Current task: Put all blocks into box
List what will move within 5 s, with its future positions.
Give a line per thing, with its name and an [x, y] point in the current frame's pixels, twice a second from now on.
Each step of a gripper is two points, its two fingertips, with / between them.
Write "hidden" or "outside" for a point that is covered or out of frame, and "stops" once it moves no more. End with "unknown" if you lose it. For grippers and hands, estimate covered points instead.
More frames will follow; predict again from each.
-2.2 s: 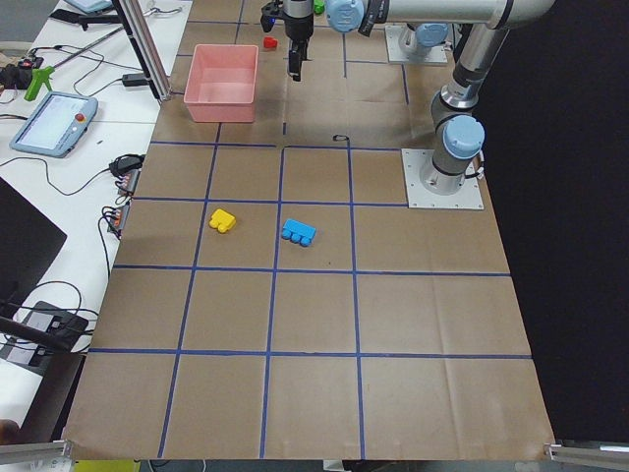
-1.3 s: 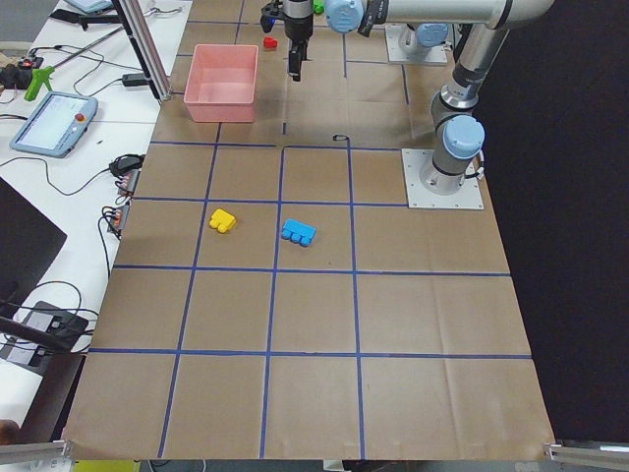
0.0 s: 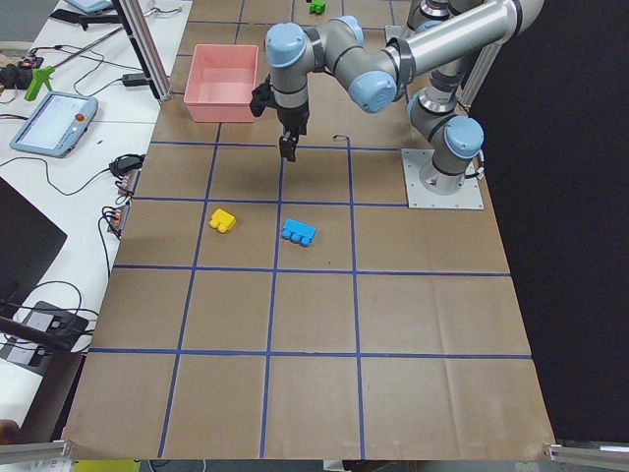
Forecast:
blue block: [299, 232] [299, 232] [299, 232] [299, 232] [299, 232] [299, 232] [299, 232] [299, 232] [296, 231] [292, 228] [273, 197]
robot's left gripper: [292, 159]/[302, 134] [300, 204]/[316, 180] [289, 224]/[306, 201] [282, 235]/[296, 213] [284, 240]/[297, 218] [286, 238]/[299, 216] [284, 241]/[298, 220] [286, 241]/[299, 221] [291, 238]/[300, 224] [286, 237]/[295, 223] [258, 217]/[269, 204]
robot's right gripper: [310, 3]/outside [311, 5]/outside outside outside outside outside [314, 3]/outside [315, 7]/outside [314, 8]/outside stops

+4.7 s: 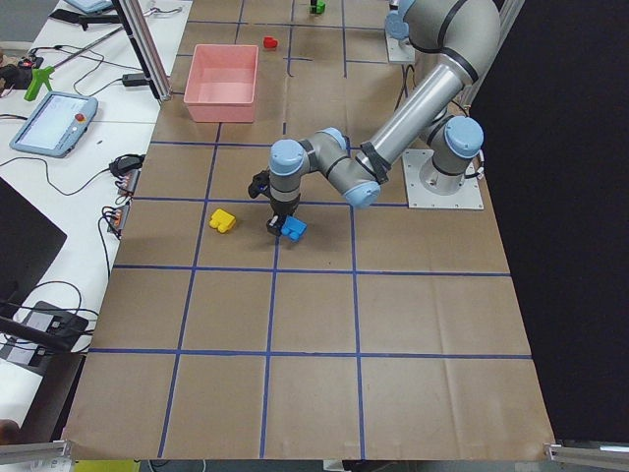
blue block: [290, 227] [261, 176] [231, 124] [212, 89] [213, 92] [215, 95] hidden hidden hidden hidden [215, 96]
green block: [317, 7] [315, 4] [312, 2] [311, 0] hidden hidden hidden hidden hidden hidden [228, 77]
robot's left gripper: [279, 234]/[288, 220] [242, 199]/[253, 185] [210, 134]/[217, 121] [204, 88]/[208, 76] [214, 82]/[215, 70] [213, 80]/[214, 62] [199, 92]/[201, 72] [189, 145]/[200, 123] [195, 195]/[213, 173] [204, 217]/[224, 197] [208, 224]/[226, 205]
robot's right gripper: [315, 10]/outside [317, 11]/[319, 3] [318, 10]/[319, 2] outside outside outside outside [231, 39]/[226, 33] [220, 46]/[214, 39] [220, 43]/[211, 32] [229, 20]/[223, 9]

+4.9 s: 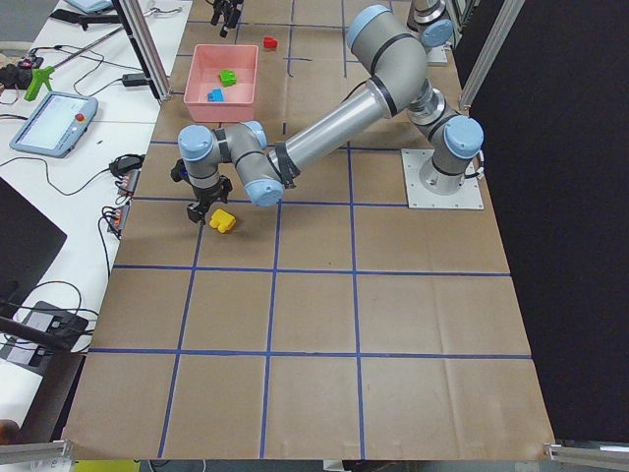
yellow block: [222, 220] [222, 220] [221, 219] [219, 217] [212, 207] [201, 173] [209, 134] [217, 94] hidden hidden hidden
red block: [270, 42] [270, 42] [270, 42] [270, 42] [270, 42] [270, 42] hidden hidden hidden hidden [218, 45]
robot's left gripper: [206, 224]/[225, 205] [214, 226]/[231, 206] [217, 228]/[234, 209] [219, 227]/[231, 213] [204, 218]/[216, 205] [189, 162]/[199, 148] [203, 103]/[208, 90] [217, 89]/[219, 77] [217, 87]/[219, 70] [213, 81]/[218, 63] [245, 80]/[251, 60]
robot's right gripper: [225, 30]/[218, 19] outside [264, 24]/[265, 12] [267, 39]/[269, 26] [266, 44]/[268, 32] [268, 46]/[270, 35] [272, 46]/[273, 41] [265, 29]/[266, 24] outside [226, 3]/outside [222, 43]/[218, 39]

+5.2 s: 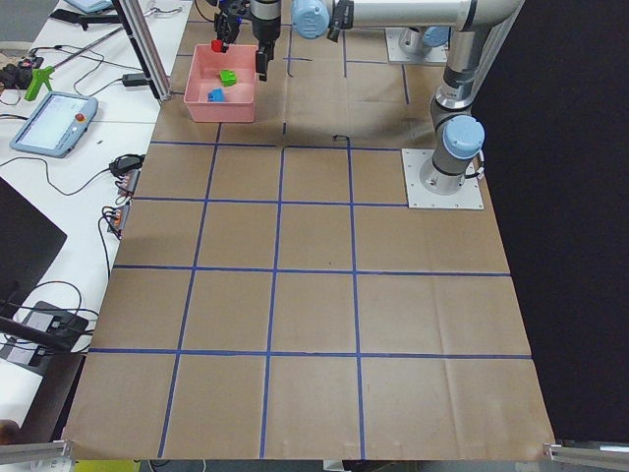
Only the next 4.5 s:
red block: [218, 45] [219, 44] [227, 60] [238, 85] [246, 102] stops
robot's left gripper: [263, 81]/[270, 61] [281, 85]/[289, 65] [283, 87]/[290, 68] [280, 86]/[288, 67] [280, 87]/[287, 68] [282, 86]/[289, 67] stops
robot's right gripper: [224, 53]/[220, 48] [229, 54]/[219, 44] [231, 52]/[220, 42] [238, 37]/[229, 26] outside outside outside outside stops

